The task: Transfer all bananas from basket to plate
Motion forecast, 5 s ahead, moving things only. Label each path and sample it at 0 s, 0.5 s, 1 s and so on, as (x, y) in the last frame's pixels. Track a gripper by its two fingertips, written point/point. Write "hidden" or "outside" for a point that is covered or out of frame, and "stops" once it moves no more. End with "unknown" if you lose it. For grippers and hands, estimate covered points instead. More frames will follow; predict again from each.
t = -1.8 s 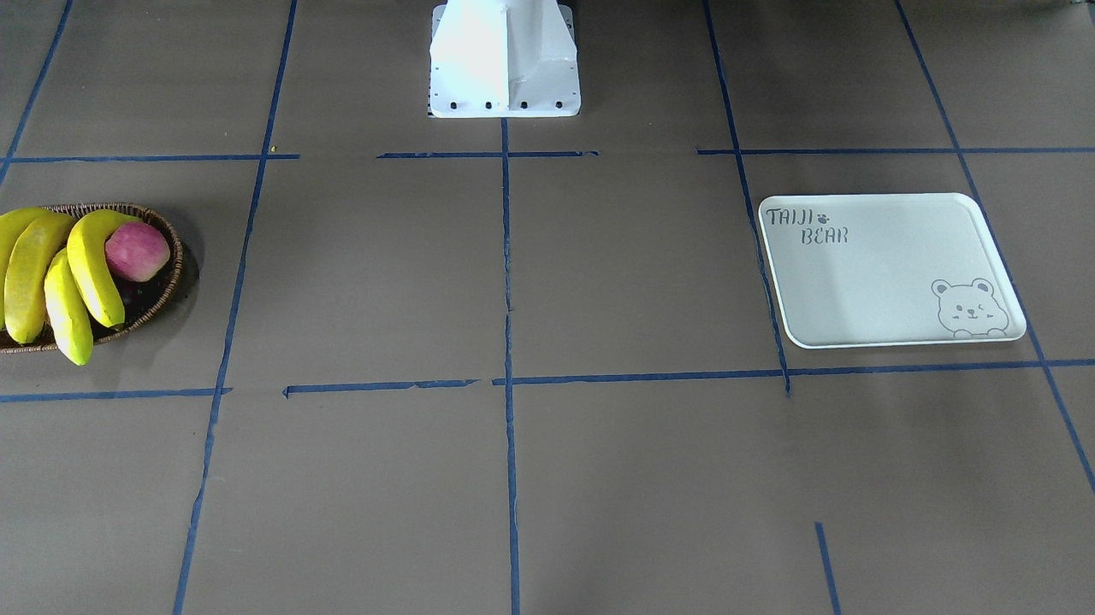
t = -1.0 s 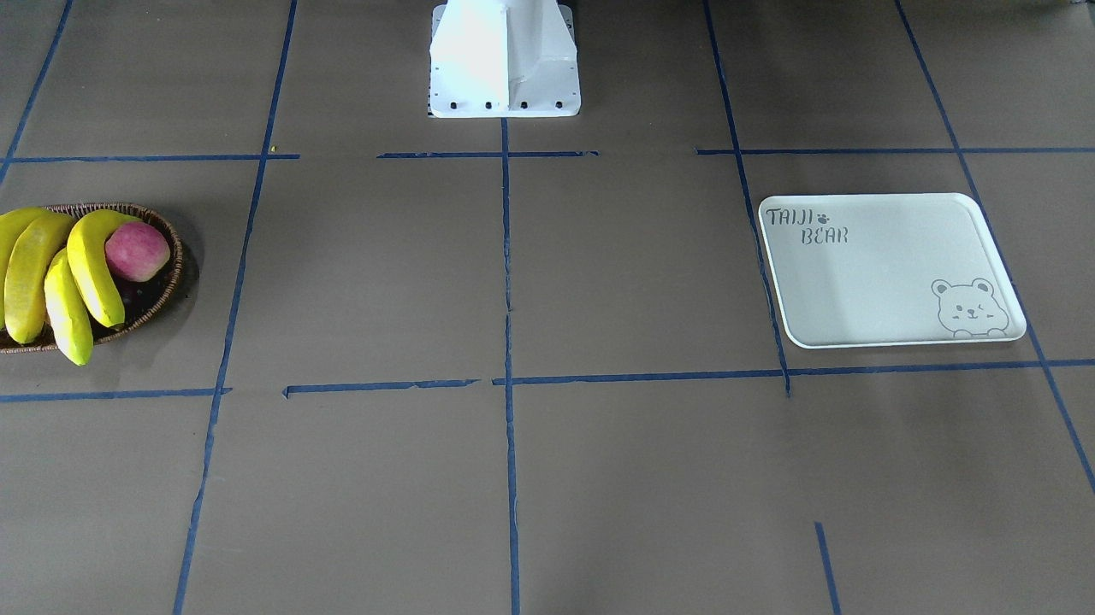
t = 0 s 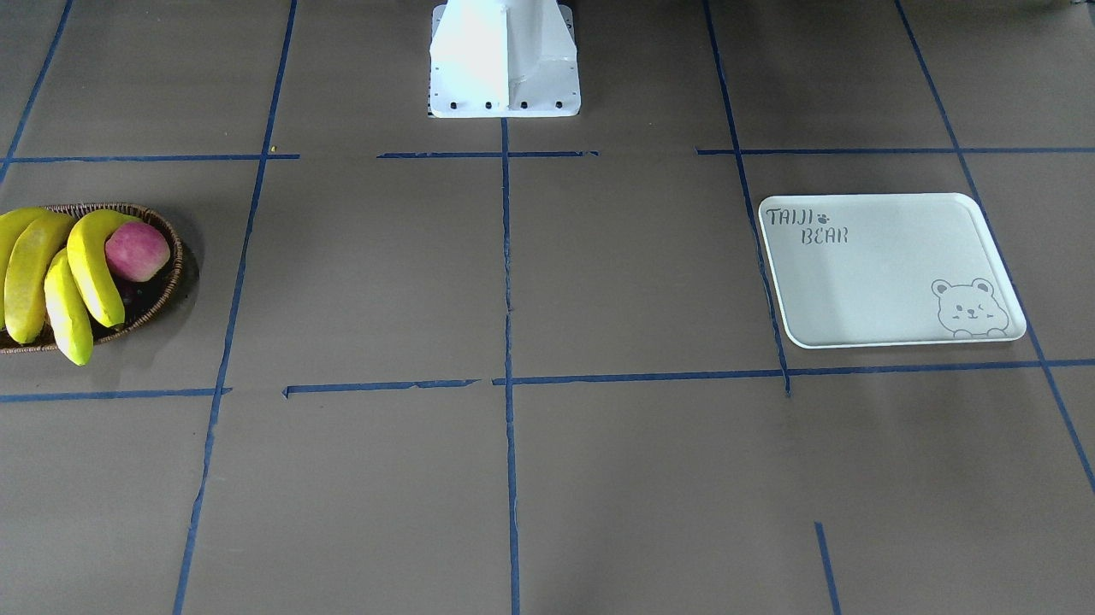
robot's right gripper: outside outside outside outside outside outside (4, 229)/outside (14, 228)/outside (17, 227)/outside (17, 232)/outside (13, 237)/outside

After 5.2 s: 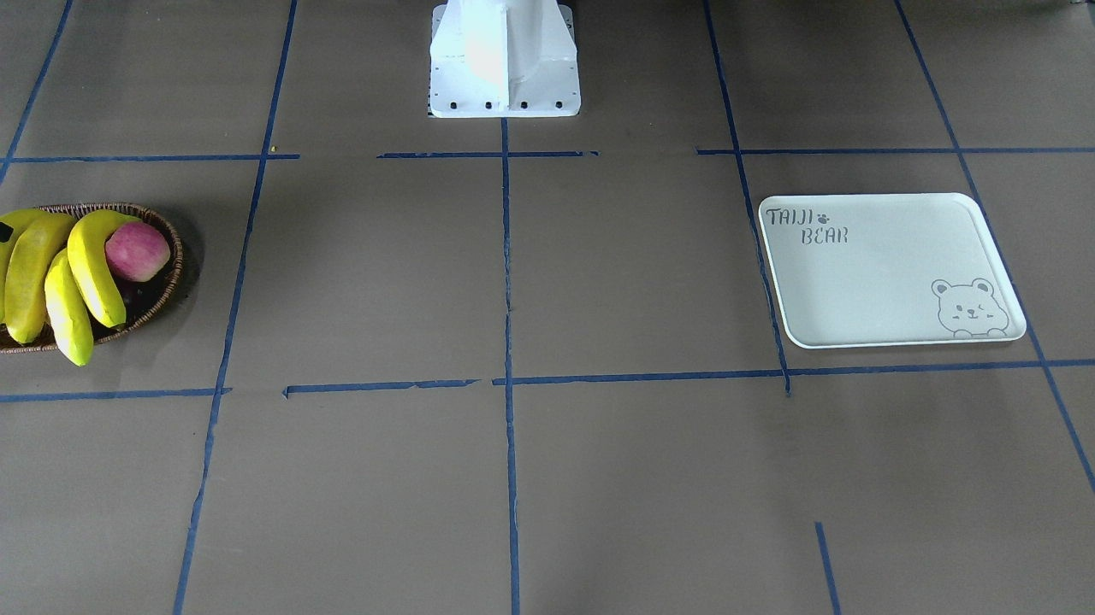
yellow banana: (7, 249) hidden hidden hidden hidden (373, 255) (410, 237) (462, 212) (469, 205) (476, 198) (482, 194)
robot's left gripper: outside outside outside outside outside/(1067, 214) (953, 242)/(908, 236) (747, 208)/(698, 199) (631, 189)/(576, 179) (543, 209)/(485, 202) (515, 214)/(457, 210) (496, 209)/(441, 204)
robot's right gripper: (12, 236)/outside outside outside outside (122, 271)/(104, 283) (326, 239)/(307, 253) (427, 192)/(409, 209) (460, 176)/(441, 194) (474, 152)/(454, 170) stops

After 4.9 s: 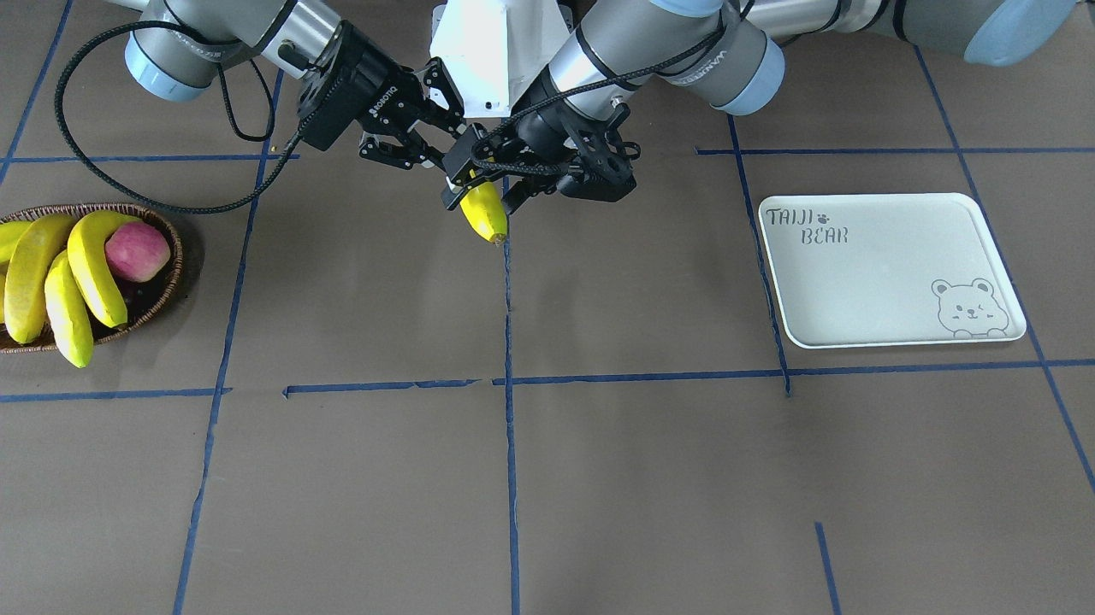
yellow banana: (481, 193) (486, 198) (490, 203) (553, 233) (679, 268) (806, 262) (934, 257) (970, 262) (975, 266) stops
robot's left gripper: (500, 209)/(443, 204) (478, 210)/(451, 208) (480, 211)/(456, 209) (529, 255)/(506, 257) (715, 303)/(694, 309) (887, 289)/(868, 296) (950, 281)/(932, 290) (977, 288)/(958, 298) (989, 282)/(968, 294) (1001, 272)/(952, 297) (978, 266)/(926, 287)
robot's right gripper: (476, 147)/(456, 166) (476, 146)/(455, 166) (482, 121)/(438, 166) (474, 87)/(426, 140) (428, 85)/(374, 132) (350, 128)/(285, 155) (281, 156)/(209, 177) (259, 160)/(187, 181) (258, 159)/(186, 180) (241, 163)/(168, 184) (128, 169)/(50, 190)

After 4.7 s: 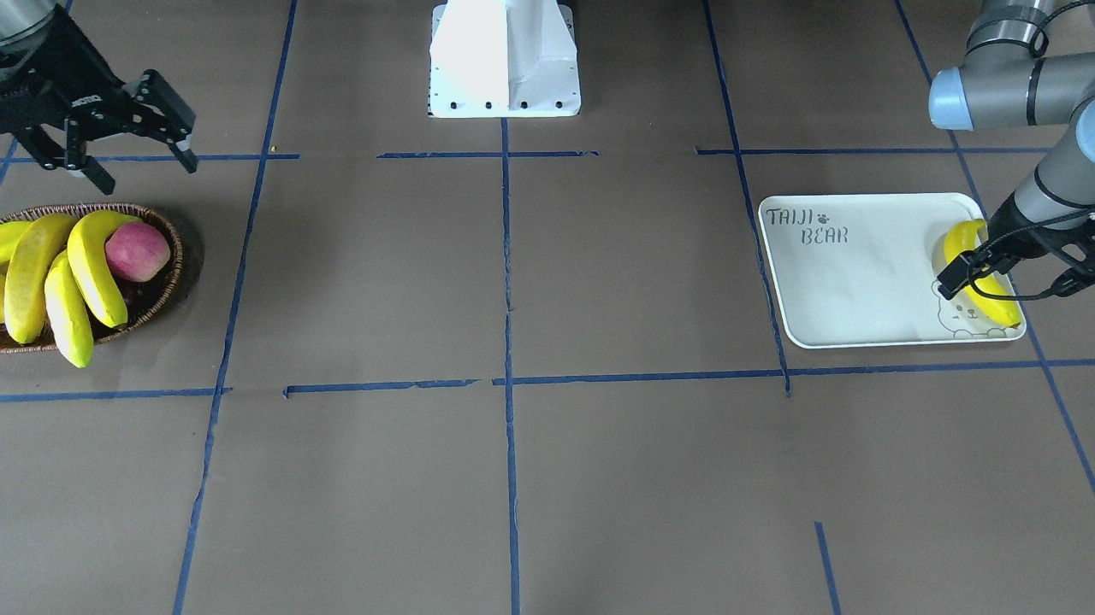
robot's left gripper: (993, 272)/(943, 295) (960, 257)/(907, 277) (910, 253)/(858, 273) (900, 254)/(848, 273) stops
robot's right gripper: (196, 169)/(121, 190) (83, 164)/(5, 183) (38, 193)/outside (29, 215)/outside (53, 225)/(3, 234) (62, 226)/(11, 236) (62, 228)/(11, 238) (65, 228)/(13, 238) (69, 233)/(16, 244) (65, 236)/(16, 245) (33, 232)/(1, 238)

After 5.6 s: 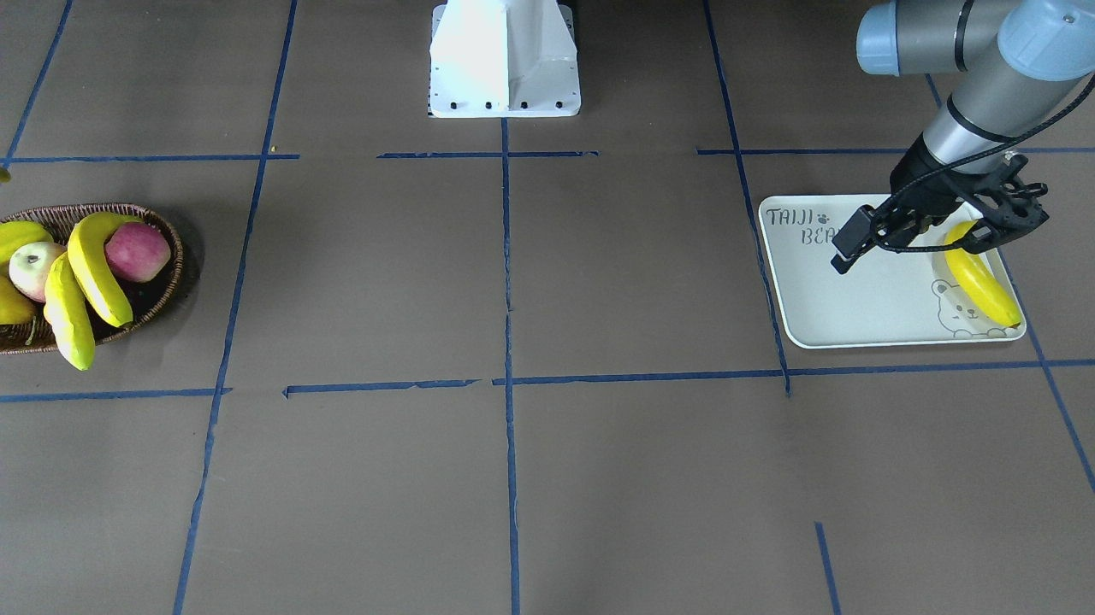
large yellow banana: hidden hidden hidden (421, 165) (462, 143) (493, 127) (495, 127) (500, 130) (631, 216) (762, 252) (893, 258)
robot's left gripper: (889, 251)/(837, 270) (816, 252)/(764, 268) (691, 233)/(643, 241) (596, 216)/(546, 217) (518, 167)/(467, 163) (490, 150)/(442, 145) (474, 152)/(455, 150) (481, 161)/(464, 160) (596, 250)/(580, 254) (795, 294)/(779, 300) (895, 288)/(879, 295)
robot's right gripper: outside (109, 193)/(80, 204) (314, 153)/(287, 167) (445, 107)/(421, 125) (491, 78)/(468, 99) (495, 73)/(473, 94) (494, 71)/(471, 94) (500, 39)/(450, 90) (476, 22)/(427, 75) (439, 46)/(389, 91) (429, 70)/(378, 110)

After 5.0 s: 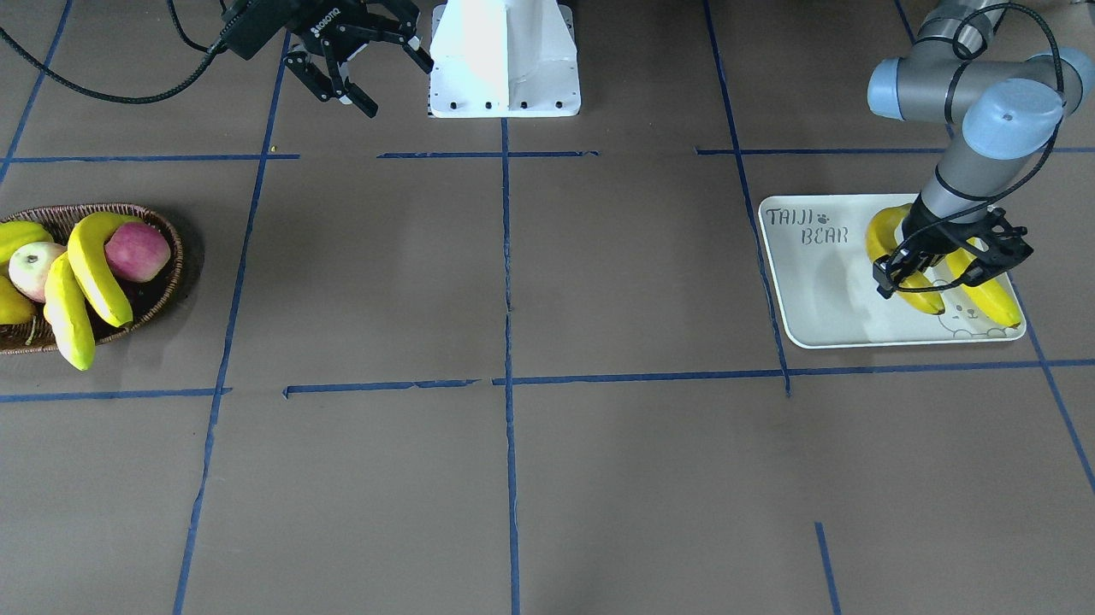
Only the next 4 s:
large yellow banana: (898, 258) (922, 262) (929, 270) stops
robot's left gripper: (897, 287)/(881, 295) (928, 291)/(912, 300) (940, 288)/(918, 297) (961, 277)/(905, 292) (945, 259)/(891, 273) (908, 252)/(857, 266) (874, 247)/(825, 261) (868, 245)/(819, 259) (865, 245)/(817, 259)
robot's right gripper: (429, 70)/(378, 110) (428, 73)/(377, 113) (427, 73)/(376, 113) (409, 87)/(357, 123) (300, 145)/(244, 164) (192, 174)/(138, 193) (92, 198)/(46, 215) (104, 223)/(54, 235) (114, 228)/(67, 239)

